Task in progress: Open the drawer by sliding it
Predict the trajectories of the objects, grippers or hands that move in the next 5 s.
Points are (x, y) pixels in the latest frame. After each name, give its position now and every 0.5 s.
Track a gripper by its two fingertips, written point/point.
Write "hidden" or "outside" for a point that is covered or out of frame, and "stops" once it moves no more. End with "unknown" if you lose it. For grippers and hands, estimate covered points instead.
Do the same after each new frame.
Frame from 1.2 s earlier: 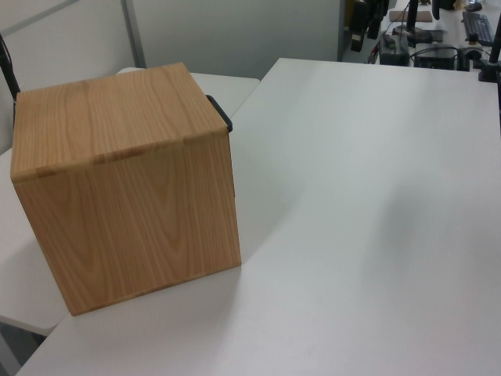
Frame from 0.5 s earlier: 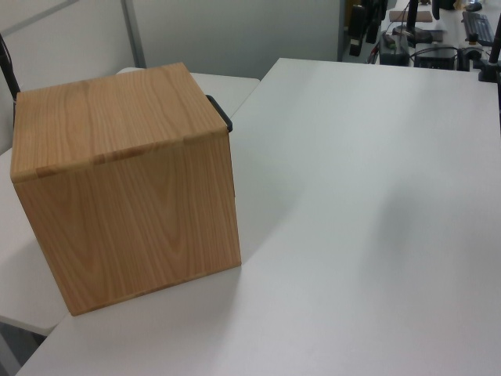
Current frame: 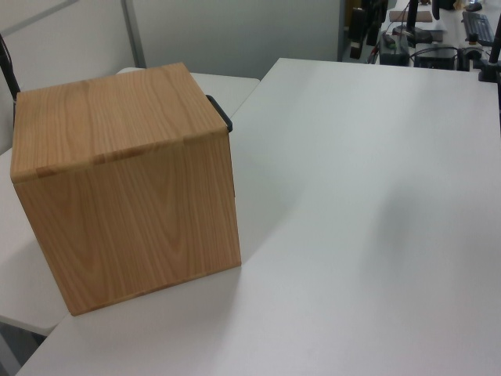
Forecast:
wooden drawer with black handle: (170, 141) (170, 141) (170, 141) (170, 141) (170, 141) (170, 141) (170, 141) (170, 141) (172, 141) (180, 139) (202, 133)
gripper: (370, 46)/(355, 59) (364, 66)/(341, 76) (315, 90)/(281, 86) (268, 98)/(248, 90) (249, 107)/(233, 100) (240, 115)/(225, 108) (232, 118)/(219, 111) (228, 126)/(214, 120) (222, 122)/(217, 119) (229, 120)/(224, 118) (258, 115)/(252, 114)

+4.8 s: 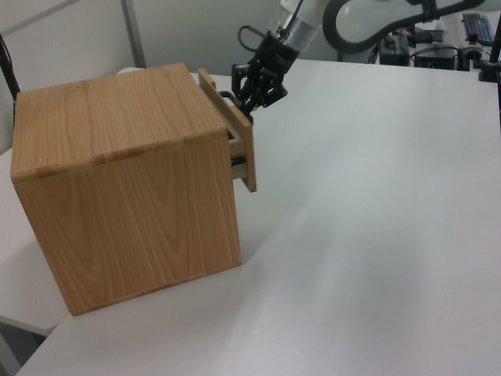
wooden drawer with black handle: (189, 136) (216, 130) (238, 125) (259, 120) (274, 116) (277, 115) stops
gripper: (240, 118)/(234, 116) (270, 112)/(265, 111) (293, 108)/(288, 107) (313, 102)/(308, 103) (326, 98)/(322, 99) (341, 88)/(323, 92) (356, 62)/(329, 67) (369, 50)/(342, 55) (366, 45)/(349, 58) (371, 30)/(361, 45) (371, 33)/(360, 47)

